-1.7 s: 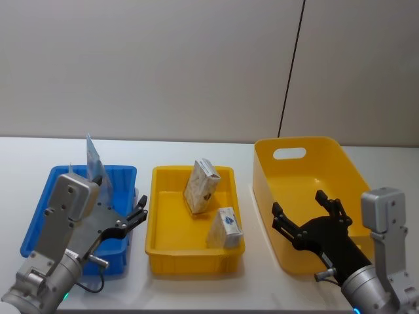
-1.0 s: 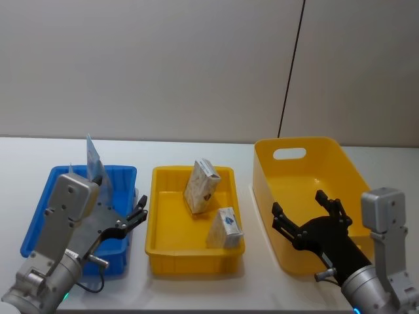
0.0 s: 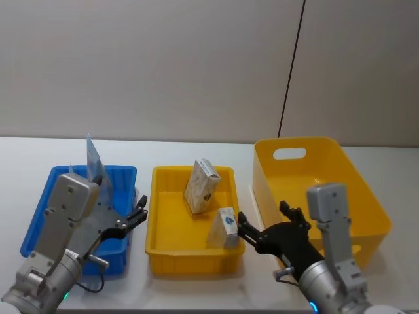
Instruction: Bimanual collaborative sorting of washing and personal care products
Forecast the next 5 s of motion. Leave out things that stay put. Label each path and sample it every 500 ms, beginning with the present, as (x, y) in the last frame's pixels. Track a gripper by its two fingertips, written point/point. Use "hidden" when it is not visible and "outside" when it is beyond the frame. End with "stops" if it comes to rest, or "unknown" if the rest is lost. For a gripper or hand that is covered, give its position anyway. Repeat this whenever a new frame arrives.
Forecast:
small white carton with blue logo: (224, 230) (224, 230) (224, 230) (224, 230) (223, 230) (220, 229) (219, 214) (237, 187) (261, 158) (279, 164) (293, 195)
robot's right gripper: (239, 215)/(279, 203) (218, 223)/(257, 213) (209, 223)/(247, 215) (203, 224)/(240, 218) (203, 224)/(231, 220) (213, 223)/(226, 221) (213, 207)/(226, 205) (216, 178)/(228, 175) (246, 144)/(258, 142) (295, 135)/(305, 133) (322, 154)/(332, 152)

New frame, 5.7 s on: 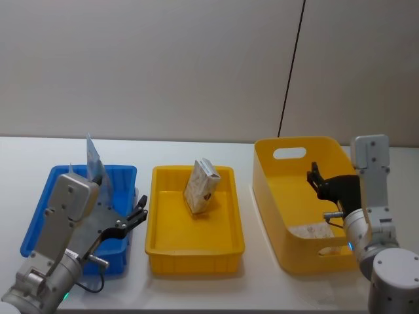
light blue and white tube: (78, 211) (78, 211) (78, 211) (78, 211) (78, 211) (78, 211) (78, 211) (78, 211) (79, 209) (89, 195) (110, 179)
robot's left gripper: (101, 178)/(144, 199) (101, 178)/(144, 199) (91, 180)/(135, 200) (63, 189)/(109, 204) (49, 194)/(94, 205) (53, 194)/(96, 205) (56, 193)/(97, 204) (64, 197)/(92, 205) (73, 199)/(87, 203) (79, 182)/(91, 186) (94, 162)/(105, 167)
robot's right gripper: (314, 164)/(352, 159) (293, 156)/(336, 147) (274, 148)/(317, 137) (268, 146)/(312, 134) stops

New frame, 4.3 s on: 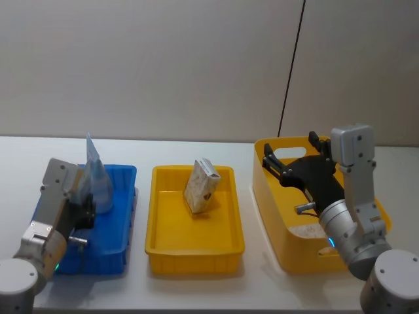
light blue and white tube: (81, 201) (101, 185) (122, 169) (144, 159) (166, 154) (188, 149) (194, 148) stops
robot's left gripper: (77, 192)/(89, 196) (87, 168)/(98, 173) (112, 155)/(122, 161) (158, 146)/(168, 153) (183, 139)/(193, 147) (191, 137)/(200, 144) stops
robot's right gripper: (266, 146)/(309, 133) (266, 146)/(309, 133) (266, 146)/(309, 133) (266, 146)/(309, 133) (263, 147)/(306, 134) (242, 160)/(282, 142) (216, 179)/(252, 154) (201, 186)/(234, 158) (188, 187)/(218, 157) (177, 183)/(206, 154) (170, 175)/(192, 153)

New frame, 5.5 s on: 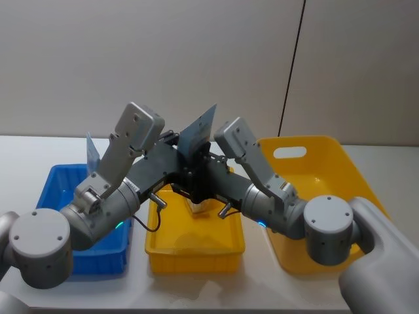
light blue and white tube: (196, 152) (202, 149) (236, 146) (269, 142) (295, 147) (315, 156) (318, 175) (311, 195) (313, 195) (318, 196) (317, 193)
robot's left gripper: (191, 133)/(207, 145) (184, 127)/(215, 152) stops
robot's right gripper: (166, 173)/(184, 154) (172, 167)/(191, 149) (199, 159)/(219, 144) (238, 154)/(260, 142) (278, 159)/(301, 151) (295, 169)/(319, 163) (292, 173)/(321, 166) (288, 176)/(325, 167) (292, 174)/(330, 165) (298, 172)/(336, 165) (294, 173)/(331, 167)

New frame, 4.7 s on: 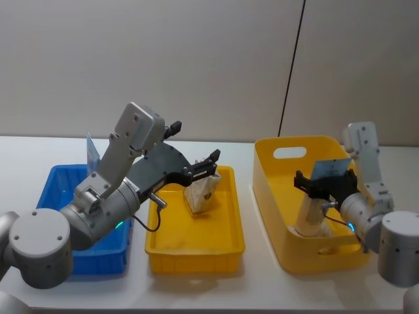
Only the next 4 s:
light blue and white tube: (320, 196) (315, 192) (312, 186) (314, 185) (317, 184) (319, 183) (313, 192) (309, 197) (310, 197)
robot's right gripper: (298, 173)/(335, 166) (292, 172)/(328, 165) (289, 158)/(325, 150) (291, 147)/(328, 137) (296, 146)/(328, 138) (304, 151)/(325, 146) (299, 154)/(335, 146) (299, 153)/(336, 145) (299, 151)/(336, 142)

